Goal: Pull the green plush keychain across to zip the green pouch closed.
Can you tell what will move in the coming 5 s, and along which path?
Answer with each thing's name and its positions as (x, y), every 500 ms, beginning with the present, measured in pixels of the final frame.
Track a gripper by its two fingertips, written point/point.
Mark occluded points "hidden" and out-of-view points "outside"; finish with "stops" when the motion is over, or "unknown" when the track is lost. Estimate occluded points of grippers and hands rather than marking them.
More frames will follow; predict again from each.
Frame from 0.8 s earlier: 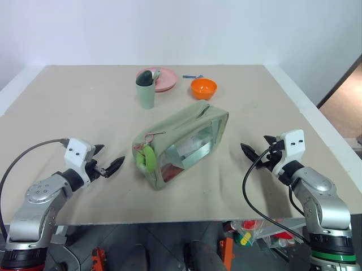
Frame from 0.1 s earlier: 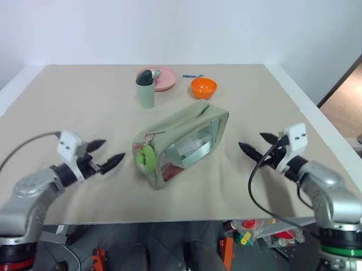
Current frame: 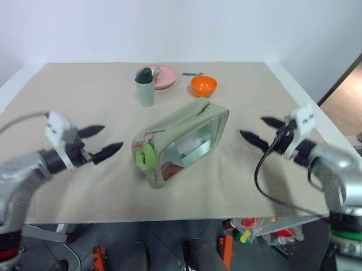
green zippered pouch: (180, 144) (179, 144) (177, 143) (175, 143) (191, 123) (191, 122) (186, 131) (184, 134) stops
green plush keychain: (147, 157) (144, 156) (141, 154) (137, 151) (142, 127) (138, 120) (134, 121) (140, 113) (149, 102) (159, 91) (169, 105)
left gripper: (105, 126)/(124, 142) (121, 127)/(137, 149) (136, 128)/(150, 155) (148, 128)/(159, 158) (139, 120)/(153, 148) (135, 118)/(150, 144) (126, 116)/(143, 138) (129, 110)/(143, 124) (143, 101)/(151, 109) (157, 91)/(158, 94) (158, 103)/(163, 118)
right gripper: (239, 131)/(261, 117) (229, 126)/(245, 114) (219, 121)/(230, 110) (211, 115)/(217, 108) (228, 109)/(234, 103) (229, 113)/(235, 108) (223, 127)/(229, 122) (221, 133)/(227, 129) stops

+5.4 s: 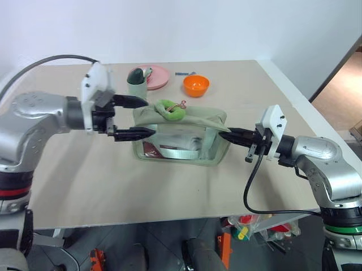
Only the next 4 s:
green zippered pouch: (182, 134) (182, 134) (183, 134) (188, 134) (189, 133) (192, 132) (197, 129) stops
green plush keychain: (170, 110) (170, 110) (172, 110) (177, 110) (178, 108) (204, 95) (245, 76) hidden (241, 146)
left gripper: (149, 104)/(156, 132) (126, 118)/(138, 130) (140, 122)/(141, 124) (145, 122)/(146, 124) (146, 122)/(148, 124) (148, 120)/(150, 122) (152, 116)/(154, 118) (154, 113)/(156, 116) (140, 112)/(156, 123)
right gripper: (218, 133)/(224, 129) (217, 133)/(223, 127) (210, 131)/(220, 117) (187, 117)/(198, 85) (176, 121)/(183, 104) (205, 100)/(211, 94) (244, 100)/(249, 95) (238, 143)/(241, 139) (251, 122)/(270, 110)

